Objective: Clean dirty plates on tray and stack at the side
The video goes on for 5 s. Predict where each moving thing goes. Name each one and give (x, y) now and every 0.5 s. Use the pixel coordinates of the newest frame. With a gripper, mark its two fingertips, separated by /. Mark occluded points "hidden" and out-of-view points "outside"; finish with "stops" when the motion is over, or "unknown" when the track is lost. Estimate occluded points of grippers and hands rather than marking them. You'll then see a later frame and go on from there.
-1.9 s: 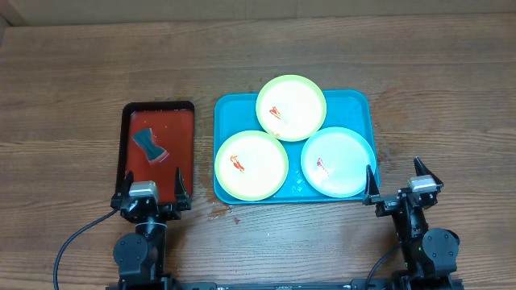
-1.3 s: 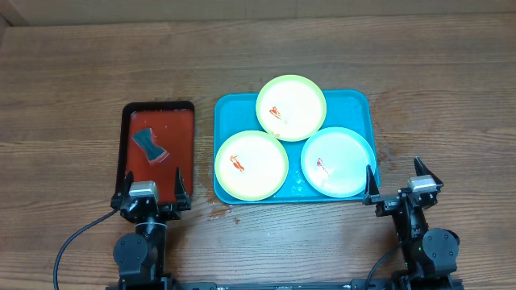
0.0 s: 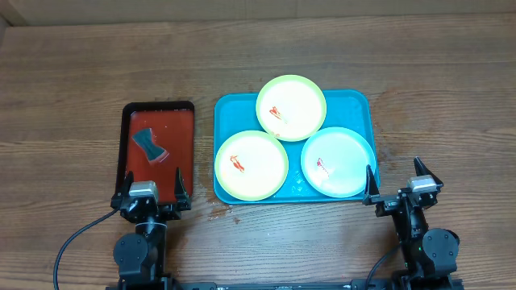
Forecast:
robot's left gripper: (133, 173)/(176, 169) (133, 173)/(176, 169) (131, 171)/(174, 167) (124, 156)/(178, 164) (137, 102)/(183, 107) (131, 136)/(167, 118) (130, 143)/(158, 119) (141, 149)/(156, 137) (130, 149)/(153, 131) (138, 146)/(149, 138) (140, 152)/(166, 130)

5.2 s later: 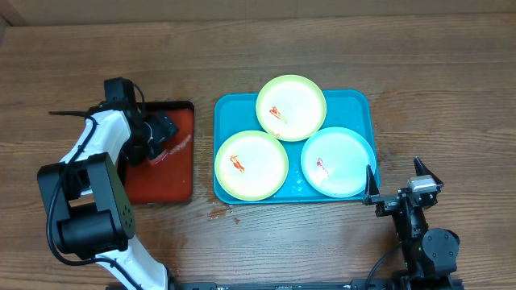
green and pink sponge: (150, 146) (151, 146) (152, 144) (152, 143) (153, 138) (173, 135) (251, 142) (259, 161) stops
robot's left gripper: (148, 158)/(174, 134) (157, 158)/(177, 140) (152, 154)/(163, 144) (151, 145)/(151, 145) (147, 127)/(147, 127) (157, 119)/(158, 118) (265, 147)/(265, 147) (260, 159)/(262, 159) (248, 161)/(262, 161) (189, 127)/(227, 115) (175, 130)/(213, 115)
robot's right gripper: (369, 165)/(414, 159) (369, 165)/(414, 159) (369, 165)/(414, 159) (369, 165)/(414, 159) (369, 165)/(414, 159) (369, 165)/(414, 159) (369, 165)/(414, 159) (369, 165)/(414, 159) (369, 165)/(414, 159) (372, 163)/(419, 157) (366, 173)/(416, 148)

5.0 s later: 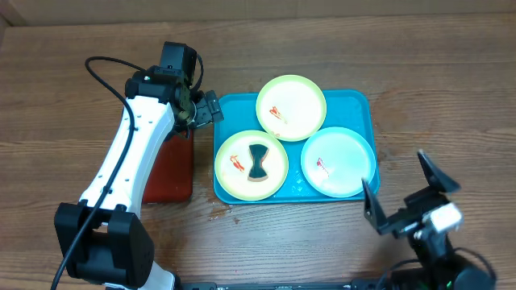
green and pink sponge: (258, 163) (258, 163) (258, 163) (258, 163) (259, 163) (260, 163) (260, 163) (260, 163) (259, 163) (253, 163) (234, 153)
robot's left gripper: (175, 130)/(213, 115) (175, 131)/(213, 116) (175, 131)/(213, 116) (182, 132)/(219, 117) (201, 135)/(231, 125) (237, 146)/(257, 143) (250, 157)/(266, 156) (254, 160)/(269, 159) (256, 163)/(265, 162) (257, 164)/(257, 164) (229, 153)/(229, 153)
robot's right gripper: (366, 173)/(416, 148) (323, 107)/(350, 85) (280, 130)/(299, 133) (285, 151)/(300, 149) (289, 158)/(300, 157) (289, 158)/(294, 158) (289, 161)/(291, 161) stops

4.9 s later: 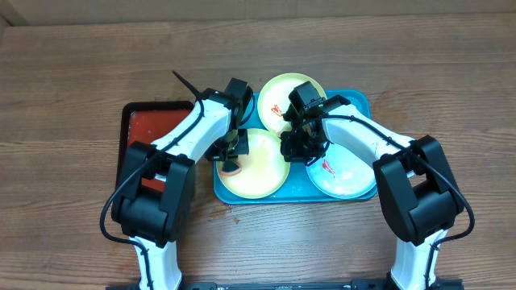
green and pink sponge: (231, 160) (233, 154) (230, 157) (218, 139) (166, 120) (152, 123) (153, 122) stops
yellow plate: (253, 164) (253, 162) (252, 163) (253, 164) (248, 146) (263, 114) (252, 135) (252, 130) (348, 79) (390, 97) (414, 108)
robot's left gripper: (228, 159)/(228, 159) (250, 145)/(250, 145) (237, 155)/(237, 155) (212, 137)/(212, 137) (163, 121)/(163, 121) (148, 123)/(148, 123) (150, 123)/(150, 123) stops
robot's right gripper: (289, 160)/(289, 160) (289, 160)/(289, 160) (289, 160)/(289, 160) (289, 162)/(289, 162) (284, 134)/(284, 134) (285, 101)/(285, 101) (270, 117)/(270, 117) (279, 108)/(279, 108) (395, 88)/(395, 88) (448, 124)/(449, 125) (437, 105)/(450, 116)

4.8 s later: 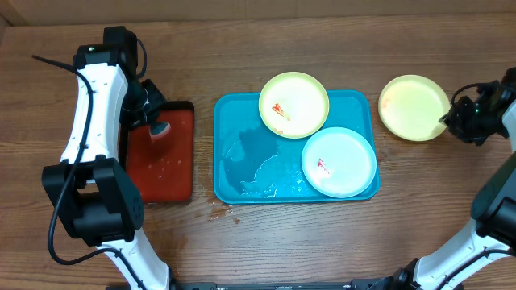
green and pink sponge: (155, 122) (157, 120) (159, 119) (159, 119) (167, 116) (203, 113) (214, 125) (164, 144) (169, 149) stops
yellow plate: (294, 105) (294, 105) (294, 105) (293, 106) (279, 118) (266, 130) (262, 133) (257, 126) stops
robot's left gripper: (152, 122)/(152, 122) (152, 121)/(152, 121) (155, 120)/(155, 119) (155, 119)/(155, 119) (160, 115)/(160, 115) (206, 108)/(206, 108) (207, 123)/(207, 122) (162, 145)/(162, 145) (164, 151)/(166, 150) (160, 152)/(160, 152) (158, 156)/(158, 156)
robot's right gripper: (439, 121)/(448, 129) (384, 71)/(403, 76) (316, 92)/(336, 86) (314, 93)/(326, 88) (313, 104)/(313, 104) (294, 124)/(300, 124) (294, 124)/(295, 124) (291, 121)/(292, 121) stops

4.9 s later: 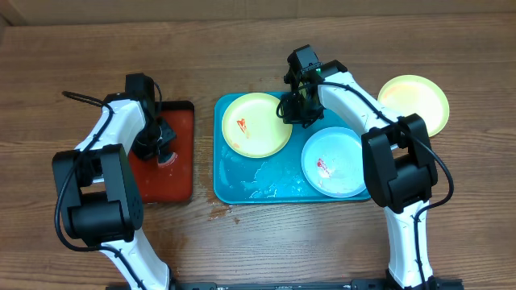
green and pink sponge: (164, 151) (178, 136) (210, 122) (248, 119) (243, 124) (242, 120) (255, 121) (249, 122) (249, 122) (249, 120) (246, 115)
robot's left gripper: (159, 152)/(159, 152) (156, 128)/(157, 128) (218, 113)/(218, 113) (250, 111)/(251, 111) (236, 127)/(237, 127) (246, 105)/(246, 105) (255, 119)/(257, 119) (242, 109)/(250, 107) (243, 119)/(249, 118) (241, 119)/(241, 119) (239, 108)/(239, 108)

